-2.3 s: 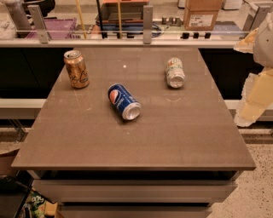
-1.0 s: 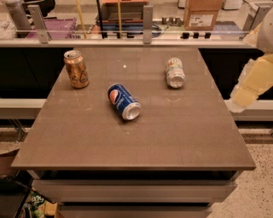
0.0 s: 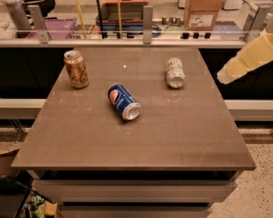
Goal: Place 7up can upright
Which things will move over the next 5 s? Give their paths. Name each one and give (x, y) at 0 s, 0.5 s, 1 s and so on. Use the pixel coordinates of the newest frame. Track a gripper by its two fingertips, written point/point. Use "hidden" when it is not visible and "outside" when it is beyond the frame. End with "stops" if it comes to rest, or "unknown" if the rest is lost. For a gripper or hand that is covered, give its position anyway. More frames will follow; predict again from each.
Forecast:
robot gripper: (221, 79)/(260, 32) (216, 66)/(270, 39) (208, 56)/(271, 48) (206, 55)/(271, 48) (203, 54)/(271, 49) (192, 50)/(266, 45) (182, 49)/(256, 46) (175, 49)/(244, 48) (171, 49)/(235, 50) (165, 53)/(226, 54) (160, 57)/(217, 58)

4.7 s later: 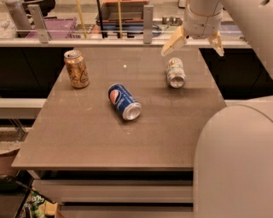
robot gripper: (163, 54)/(222, 55) (159, 59)/(215, 59) (157, 62)/(211, 63) (156, 65)/(209, 65) (158, 66)/(210, 67) (155, 68)/(206, 68) (151, 69)/(200, 70) (159, 73)/(190, 72) (162, 74)/(185, 73) stops

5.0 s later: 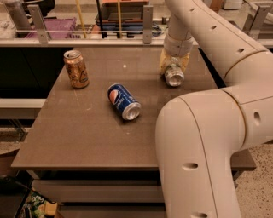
white and green 7up can: (174, 72) (176, 69) (180, 63) (185, 58) (187, 52) (189, 46) (191, 40) (190, 38) (185, 39) (183, 42) (181, 45)
robot gripper: (161, 73)/(183, 72) (164, 70)/(186, 69) (167, 63)/(190, 62) (173, 56)/(195, 56) (175, 49)/(197, 50) (177, 42)/(197, 43) (179, 36)/(197, 37) (177, 34)/(194, 34) (173, 36)/(189, 33) (171, 39)/(187, 35) (170, 42)/(186, 38)

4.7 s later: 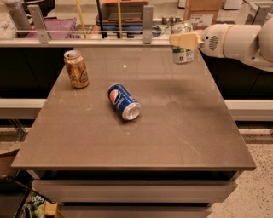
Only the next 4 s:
white and green 7up can: (182, 43) (181, 46) (180, 51) (181, 57) (183, 60) (182, 61) (181, 62) (179, 62) (178, 62)
robot gripper: (171, 40)/(187, 36) (169, 44)/(186, 39) (169, 50)/(186, 44) (170, 56)/(187, 49) (173, 59)/(189, 52) (172, 59)/(188, 53) (171, 59)/(187, 53) (170, 59)/(186, 54) (169, 59)/(185, 53)

